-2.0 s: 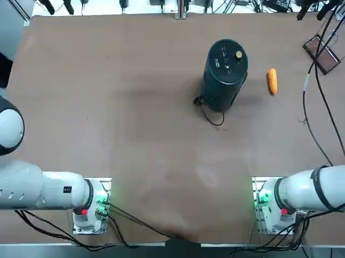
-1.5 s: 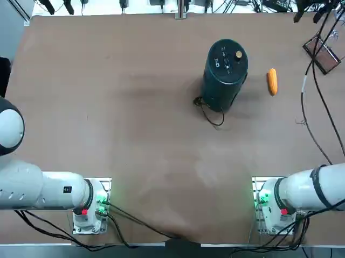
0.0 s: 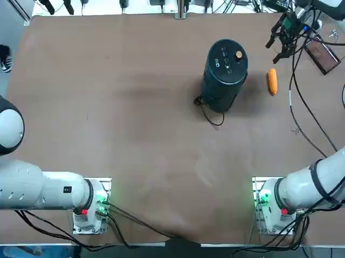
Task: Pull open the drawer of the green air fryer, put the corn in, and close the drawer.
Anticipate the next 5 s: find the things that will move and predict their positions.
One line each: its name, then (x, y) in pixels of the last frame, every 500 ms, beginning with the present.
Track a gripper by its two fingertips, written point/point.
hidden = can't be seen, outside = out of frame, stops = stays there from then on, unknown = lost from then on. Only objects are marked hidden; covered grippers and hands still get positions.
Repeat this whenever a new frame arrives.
green air fryer drawer: (231, 90) (231, 90) (231, 90) (231, 90) (231, 90) (231, 90) (232, 90) (236, 88) (241, 86) stops
right gripper: (267, 47)/(274, 62) (258, 54)/(264, 69) (251, 59)/(256, 74) (249, 62)/(253, 77) (247, 64)/(250, 79) (246, 68)/(248, 80) (246, 72)/(247, 79) (250, 72)/(252, 77) (255, 69)/(257, 75) stops

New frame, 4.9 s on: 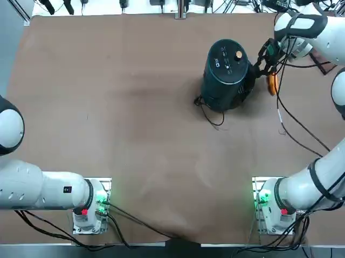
yellow corn cob: (273, 81) (273, 81) (273, 81) (273, 81) (273, 81) (273, 81) (273, 81) (273, 81) (273, 81) (273, 82) (275, 74)
right gripper: (255, 68)/(257, 74) (257, 66)/(261, 75) (258, 63)/(263, 75) (262, 60)/(269, 74) (272, 58)/(284, 69) (277, 66)/(291, 70) (277, 72)/(291, 73) (271, 74)/(284, 75) (268, 77)/(280, 78) (269, 79)/(278, 79) (270, 71)/(279, 70)

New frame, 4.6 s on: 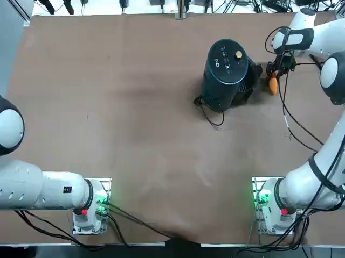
yellow corn cob: (273, 82) (275, 71) (274, 63) (261, 64) (252, 68) (247, 74) (244, 77) stops
right gripper: (269, 79)/(277, 79) (271, 68)/(280, 67) (269, 59)/(279, 58) (257, 60)/(266, 59) (249, 59)/(259, 61) (246, 58)/(257, 62) (252, 56)/(265, 61) (267, 55)/(281, 60) (275, 58)/(286, 69) (270, 59)/(279, 72) (264, 60)/(272, 74)

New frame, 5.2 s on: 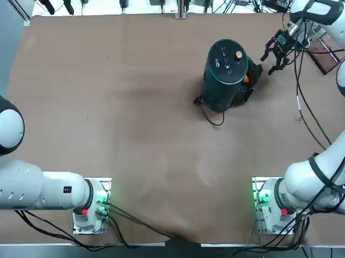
green air fryer drawer: (244, 84) (244, 84) (244, 84) (244, 84) (243, 83) (242, 84) (240, 85) (238, 86) (237, 87) stops
right gripper: (262, 60)/(269, 74) (259, 62)/(266, 75) (256, 64)/(263, 78) (256, 65)/(261, 77) (257, 67)/(260, 74) (256, 66)/(259, 74) (254, 66)/(257, 74) (252, 67)/(255, 74) (250, 68)/(253, 75) stops

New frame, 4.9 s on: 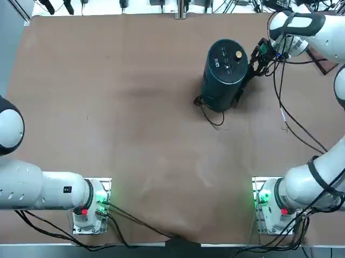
right gripper: (249, 69)/(251, 76) (248, 69)/(250, 76) (246, 70)/(249, 77) (245, 72)/(247, 78) (244, 72)/(246, 79) (243, 73)/(245, 79) (242, 66)/(246, 78) (243, 56)/(249, 71) (253, 44)/(261, 60) (268, 33)/(281, 44) (284, 23)/(301, 27)

